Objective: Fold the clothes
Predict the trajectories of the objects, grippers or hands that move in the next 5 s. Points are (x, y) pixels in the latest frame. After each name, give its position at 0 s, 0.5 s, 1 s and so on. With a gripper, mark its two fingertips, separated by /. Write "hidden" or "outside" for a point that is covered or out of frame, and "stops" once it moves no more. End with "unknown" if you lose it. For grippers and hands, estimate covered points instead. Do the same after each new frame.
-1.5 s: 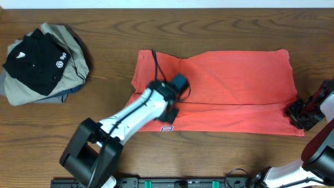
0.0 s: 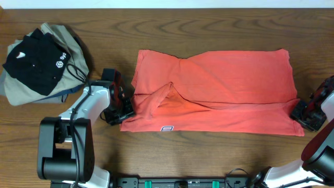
red t-shirt: (214, 93) (213, 99) (212, 105) (212, 106) (212, 106) (212, 106) (212, 106) (212, 106) (212, 106) (210, 113) (207, 123)
robot's left gripper: (124, 120)/(135, 115) (118, 145)/(130, 140) (104, 92)/(124, 83) (120, 66)/(136, 59) (136, 65)/(145, 62) (134, 68)/(135, 68) (141, 69)/(142, 69) (140, 72)/(140, 72) (139, 72)/(140, 72) (134, 76)/(135, 76) (124, 111)/(125, 110)
robot's right gripper: (294, 119)/(303, 126) (297, 132)/(307, 139) (302, 111)/(317, 122) (291, 90)/(308, 99) (289, 94)/(304, 101) (291, 86)/(303, 92) (273, 65)/(288, 69) (281, 53)/(295, 57) (282, 58)/(282, 58) (305, 70)/(305, 70) (316, 106)/(316, 106)

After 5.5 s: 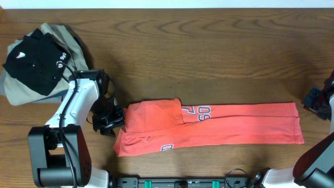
red t-shirt: (204, 126) (204, 126) (206, 126) (200, 126) (194, 126) (188, 126) stops
robot's left gripper: (117, 135)/(125, 131) (117, 126)/(126, 122) (117, 120)/(127, 116) stops
robot's right gripper: (311, 109)/(319, 113) (284, 113)/(299, 120) (288, 116)/(289, 116) (296, 105)/(296, 105) (256, 99)/(256, 99) (215, 113)/(223, 113) (233, 113)/(244, 114) (221, 123)/(226, 123) (219, 138)/(221, 138) (217, 113)/(236, 111) (214, 116)/(225, 114)

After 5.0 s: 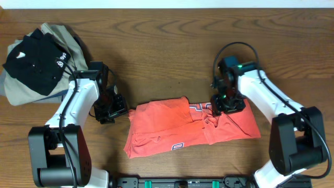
red t-shirt: (188, 126) (189, 127) (189, 127) (189, 127) (187, 125) (187, 125) (187, 125) (187, 125) (187, 125) (183, 124) (153, 111)
robot's left gripper: (116, 119)/(129, 114) (116, 119)/(129, 114) (116, 119)/(129, 114) (116, 119)/(129, 114) (116, 119)/(129, 114) (115, 120)/(129, 115) (117, 121)/(131, 115) (120, 122)/(135, 117) (128, 128)/(141, 123) (136, 125)/(136, 125) (108, 91)/(109, 91)
robot's right gripper: (214, 116)/(225, 114) (213, 137)/(224, 135) (196, 119)/(218, 116) (209, 123)/(209, 123) (208, 107)/(208, 107) (200, 117)/(211, 116) (204, 116)/(214, 115) (198, 113)/(204, 113) (202, 104)/(215, 104) (235, 92)/(251, 95) (250, 92)/(266, 96)

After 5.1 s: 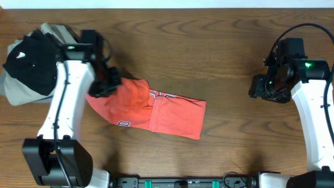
red t-shirt: (146, 108) (170, 116) (175, 115) (176, 115) stops
robot's left gripper: (118, 91)/(118, 90) (183, 109)/(183, 109) (190, 117)/(205, 117) (123, 87)/(139, 80) (90, 92)/(106, 81) (91, 92)/(107, 81) (93, 94)/(110, 84) (102, 102)/(120, 93) (103, 101)/(121, 93) (120, 95)/(140, 90) (131, 99)/(151, 96)
robot's right gripper: (250, 92)/(266, 96) (250, 92)/(266, 96) (249, 92)/(268, 96) (218, 96)/(233, 95) (169, 110)/(181, 105) (200, 127)/(206, 126) (202, 111)/(211, 109) (179, 112)/(184, 109) (201, 100)/(212, 97) (180, 119)/(189, 115) (200, 132)/(211, 131)

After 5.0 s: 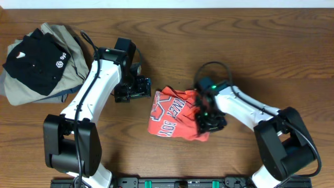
red t-shirt: (178, 114) (185, 113) (187, 112) (159, 98) (113, 75) (67, 51) (38, 49) (31, 55) stops
robot's left gripper: (131, 99)/(151, 96) (137, 101)/(159, 98) (143, 98)/(162, 100) (171, 114)/(177, 115) (131, 81)/(132, 81) (46, 33)/(48, 33) (12, 71)/(15, 67) (7, 80)/(19, 58) (14, 50)/(28, 36) (28, 48)/(38, 38) (24, 55)/(35, 42)
robot's right gripper: (200, 132)/(211, 131) (213, 112)/(227, 111) (227, 97)/(245, 97) (232, 96)/(250, 98) (240, 97)/(258, 99) (243, 98)/(261, 100) (243, 98)/(261, 101) (243, 98)/(261, 101) (243, 98)/(261, 101) (243, 99)/(262, 102) (243, 101)/(262, 104)

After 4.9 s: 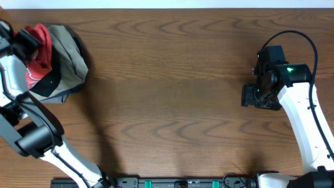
robot's left gripper: (21, 50)/(31, 38) (27, 56)/(42, 39) (62, 39)/(87, 28) (78, 95)/(105, 86) (71, 111)/(102, 104) (66, 123)/(98, 117) stops
robot's right gripper: (244, 102)/(262, 104) (242, 100)/(265, 103) (247, 79)/(272, 86) (259, 95)/(285, 106) (265, 102)/(294, 110) (261, 115)/(289, 124) (259, 108)/(289, 113) (247, 103)/(278, 100) (242, 106)/(271, 104) stops

